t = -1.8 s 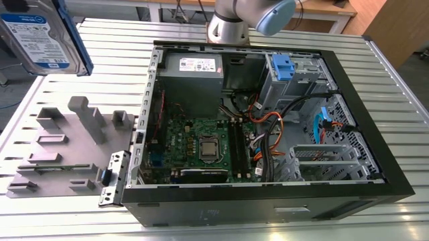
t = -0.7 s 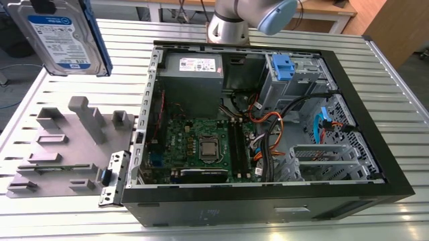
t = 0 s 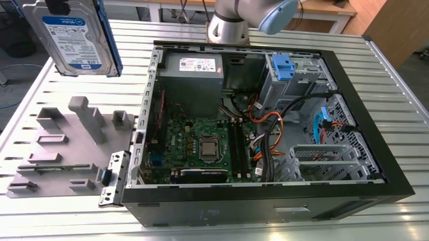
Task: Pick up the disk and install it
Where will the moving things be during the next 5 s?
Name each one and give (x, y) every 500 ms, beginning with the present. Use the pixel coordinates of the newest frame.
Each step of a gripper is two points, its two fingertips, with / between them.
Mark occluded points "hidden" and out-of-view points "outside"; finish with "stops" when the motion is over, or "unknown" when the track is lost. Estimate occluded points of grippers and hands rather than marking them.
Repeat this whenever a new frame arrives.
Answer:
hard disk in blue caddy: (72, 33) (74, 33) (74, 32) (72, 29) (73, 27) (76, 28) (81, 28) (85, 28) (90, 28) (95, 29) (101, 29)
gripper: (67, 5)/(61, 14) (70, 5)/(64, 15) (69, 2)/(63, 11) outside/(60, 5) outside/(62, 5) outside/(66, 6) outside/(71, 6) outside/(76, 6) outside/(81, 6) outside/(87, 7) outside/(93, 7)

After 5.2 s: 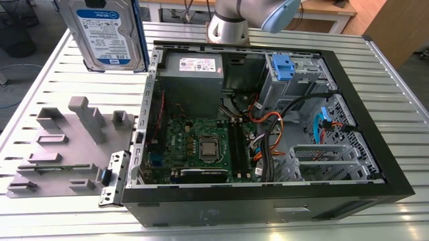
hard disk in blue caddy: (103, 29) (109, 29) (115, 30) (122, 30) (129, 31) (139, 31) (150, 31) (162, 32) (176, 33) (190, 34) (203, 34)
gripper: outside/(96, 7) outside/(102, 7) outside/(108, 8) outside/(115, 8) outside/(124, 9) (138, 0)/(135, 9) (149, 1)/(147, 10) (163, 2)/(161, 11) (178, 3)/(177, 12) (192, 4)/(192, 13) (205, 5)/(206, 14)

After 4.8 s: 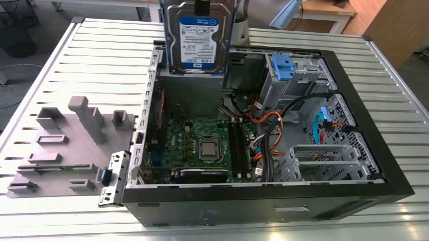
hard disk in blue caddy: (198, 34) (210, 35) (222, 36) (233, 36) (241, 37) (248, 37) (256, 38) (260, 38) (261, 41) (262, 44) (263, 48)
gripper: (200, 5)/(200, 14) (213, 6)/(214, 15) (226, 7)/(227, 16) (238, 8)/(240, 16) (250, 9)/(252, 17) (261, 10)/(263, 18) (264, 10)/(267, 19) (264, 10)/(267, 19) (265, 12)/(268, 21) (266, 15)/(269, 25) (268, 19)/(271, 29)

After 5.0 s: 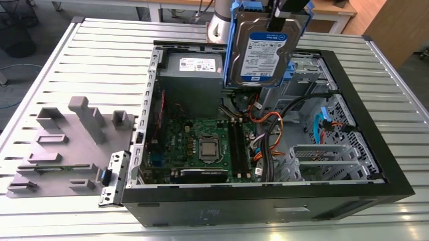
hard disk in blue caddy: (263, 48) (265, 53) (267, 59) (269, 67) (272, 77) (275, 87) (278, 97) (280, 106) stops
gripper: (268, 19)/(271, 29) (269, 24)/(273, 34) (271, 30)/(275, 41) (274, 38)/(278, 49) (277, 47)/(282, 59) (281, 56)/(285, 70) (284, 66)/(289, 81) (287, 74)/(293, 90) stops

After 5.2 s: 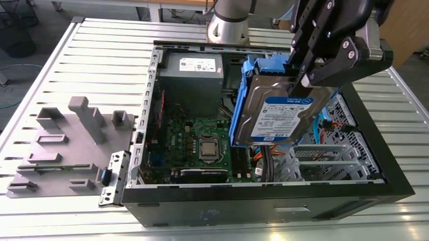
hard disk in blue caddy: (282, 108) (293, 110) (304, 111) (314, 112) (325, 113) (336, 114) (343, 116) (349, 117) (353, 119) (354, 121) (353, 124)
gripper: (289, 76)/(294, 92) (299, 77)/(305, 93) (313, 79)/(319, 94) (326, 80)/(333, 96) (338, 82)/(346, 97) (350, 83)/(358, 99) (360, 85)/(368, 100) (365, 87)/(373, 103) (369, 89)/(378, 104) (369, 93)/(378, 108) (369, 95)/(378, 111)

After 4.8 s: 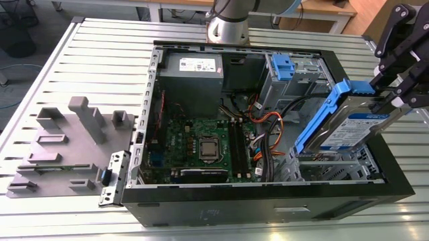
hard disk in blue caddy: (353, 123) (353, 126) (353, 127) (353, 128) (353, 128) (353, 129) (349, 132) (346, 135) (344, 138) (341, 140) (339, 142)
gripper: (369, 94)/(378, 109) (370, 98)/(379, 113) (370, 99)/(379, 114) (370, 99)/(378, 115) (370, 99)/(378, 115) (369, 100)/(378, 116) (366, 104)/(374, 119) (362, 108)/(369, 123) (358, 112)/(365, 127) (354, 116)/(361, 131) (351, 120)/(358, 135)

